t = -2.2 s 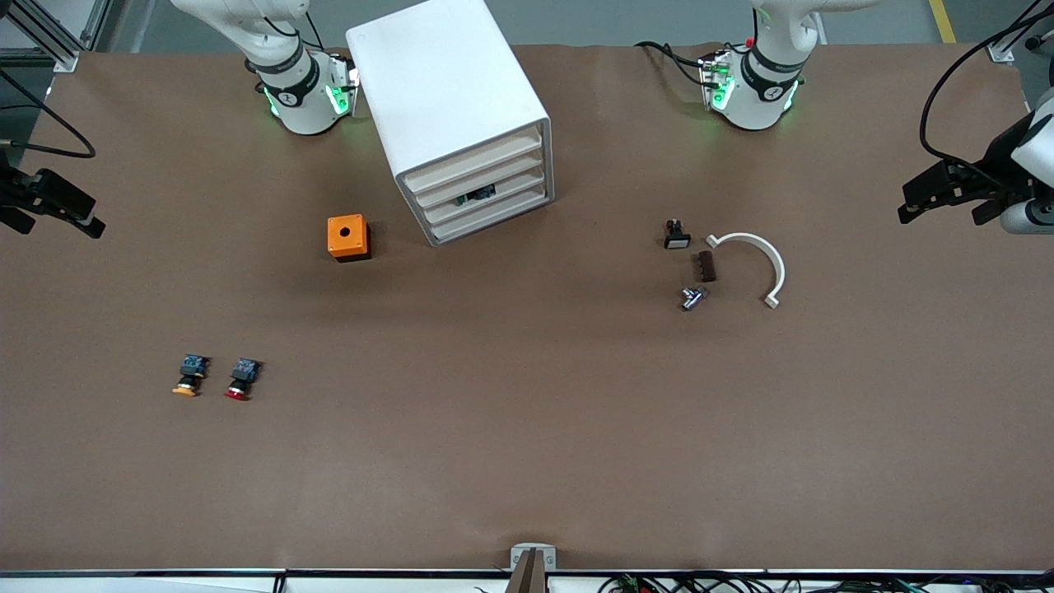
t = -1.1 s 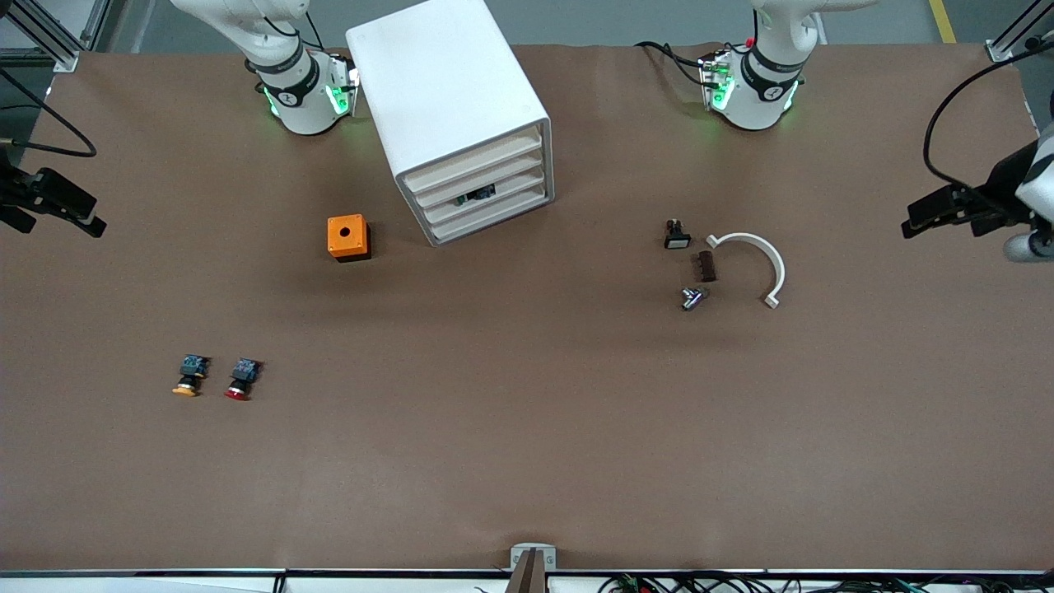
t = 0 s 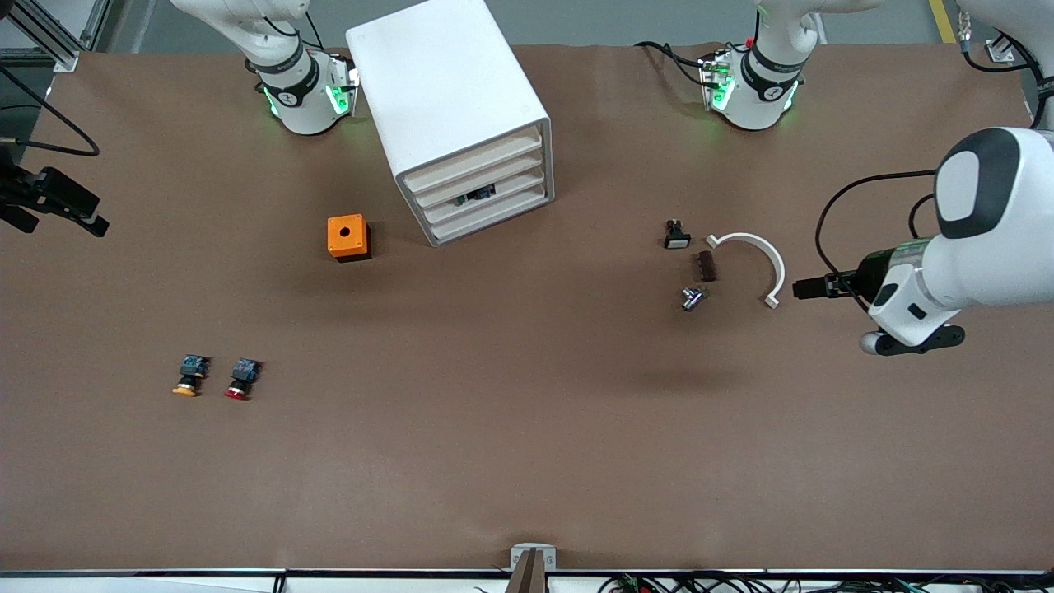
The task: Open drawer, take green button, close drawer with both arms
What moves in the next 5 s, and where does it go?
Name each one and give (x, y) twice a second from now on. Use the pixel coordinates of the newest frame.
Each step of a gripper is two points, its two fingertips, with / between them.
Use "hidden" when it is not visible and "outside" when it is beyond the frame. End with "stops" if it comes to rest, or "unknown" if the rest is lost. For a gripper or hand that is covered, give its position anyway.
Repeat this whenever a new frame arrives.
robot's left gripper: (796, 291)/(846, 284) (768, 292)/(818, 283) (756, 297)/(806, 286) (712, 304)/(759, 285) (662, 307)/(701, 275) (646, 304)/(678, 265) (648, 307)/(676, 264) (636, 307)/(655, 261) (599, 296)/(608, 248) (556, 279)/(560, 236) (547, 274)/(547, 238)
robot's right gripper: (37, 228)/(103, 231) (43, 228)/(109, 231) (90, 249)/(154, 250) (153, 283)/(210, 290) (203, 312)/(255, 324) (249, 328)/(299, 343) (310, 310)/(358, 330) (333, 305)/(378, 330) (364, 300)/(407, 326) stops

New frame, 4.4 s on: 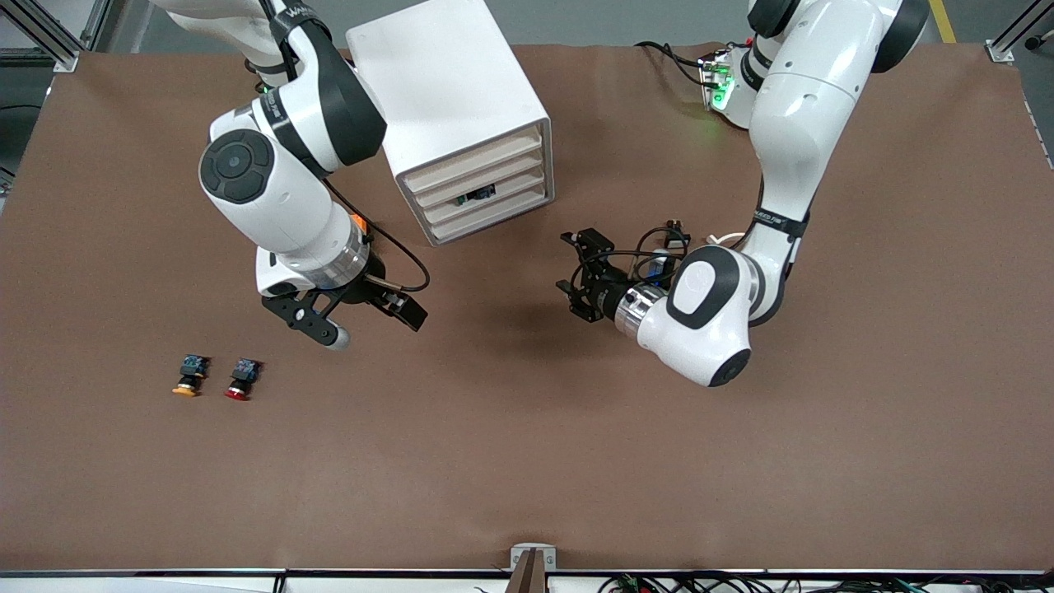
green push button: (476, 194) (476, 194) (476, 194) (476, 194) (476, 194) (476, 194) (476, 194) (477, 195) (483, 206) (493, 228) (497, 237)
white drawer: (468, 166) (468, 166) (468, 166) (468, 166) (468, 166) (468, 166) (468, 166) (469, 168) (474, 179) (484, 200) (488, 209)
robot's left gripper: (559, 280)/(563, 237) (548, 275)/(548, 239) (542, 267)/(541, 233) (524, 247)/(523, 219) (517, 230)/(515, 210) (510, 200)/(509, 183) (513, 183)/(512, 173) (514, 180)/(514, 177) (522, 195)/(521, 192) (536, 220)/(536, 216) (544, 233)/(544, 228)
robot's right gripper: (373, 299)/(417, 325) (372, 300)/(415, 326) (371, 301)/(414, 326) (367, 303)/(409, 329) (366, 303)/(409, 330) (365, 303)/(408, 330) (366, 304)/(408, 330) (366, 301)/(408, 328) (376, 297)/(417, 327) (407, 285)/(445, 316) (438, 269)/(474, 302)

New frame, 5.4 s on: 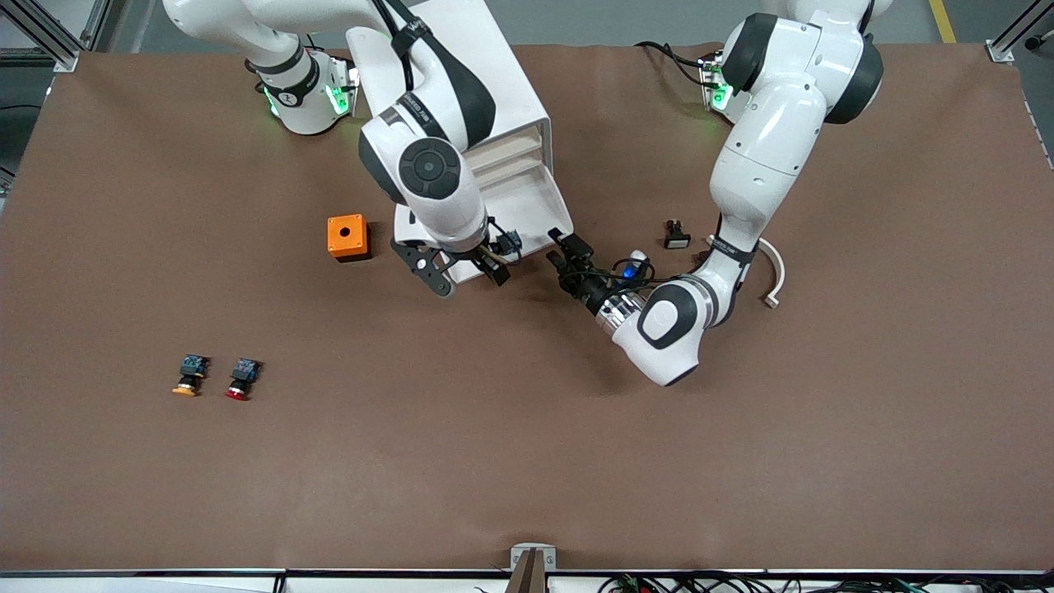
green push button: (501, 245) (501, 245) (501, 245) (500, 245) (498, 245) (471, 261) (396, 313) (300, 356) (255, 385) (267, 389) (279, 387)
robot's left gripper: (548, 250)/(549, 230) (573, 299)/(587, 261) (578, 305)/(602, 265) (590, 332)/(617, 294) (582, 346)/(612, 310) (596, 353)/(629, 318) (578, 352)/(618, 325) (552, 332)/(594, 311) (527, 315)/(567, 294) (506, 292)/(546, 275) (488, 270)/(529, 254)
robot's right gripper: (460, 243)/(493, 276) (473, 234)/(502, 266) (486, 223)/(513, 255) (489, 223)/(514, 252) (496, 233)/(508, 246) (478, 242)/(490, 257) (400, 292)/(417, 304) (301, 336)/(320, 344) (252, 367)/(271, 371) (261, 375)/(279, 379) (276, 373)/(293, 377)

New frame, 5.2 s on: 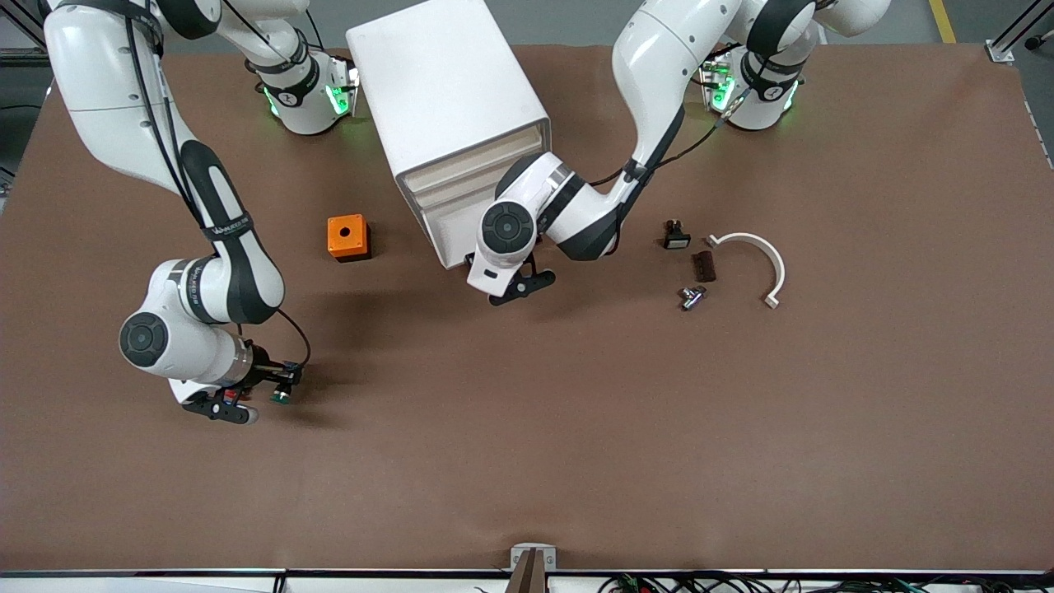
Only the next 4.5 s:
white drawer: (484, 203) (477, 187) (473, 177) (471, 172) stops
robot's left gripper: (482, 261)/(521, 245) (471, 248)/(509, 230) (456, 233)/(492, 212) (453, 222)/(488, 200) (458, 231)/(494, 210) (520, 270)/(566, 248) (665, 242)/(722, 229) (870, 198)/(932, 192) (931, 217)/(997, 212) (928, 227)/(994, 224)
robot's right gripper: (277, 373)/(294, 377) (271, 372)/(300, 379) (245, 382)/(287, 389) (182, 368)/(228, 372) (115, 324)/(170, 326) (64, 266)/(127, 266) (36, 225)/(103, 226) (25, 208)/(95, 209) stops

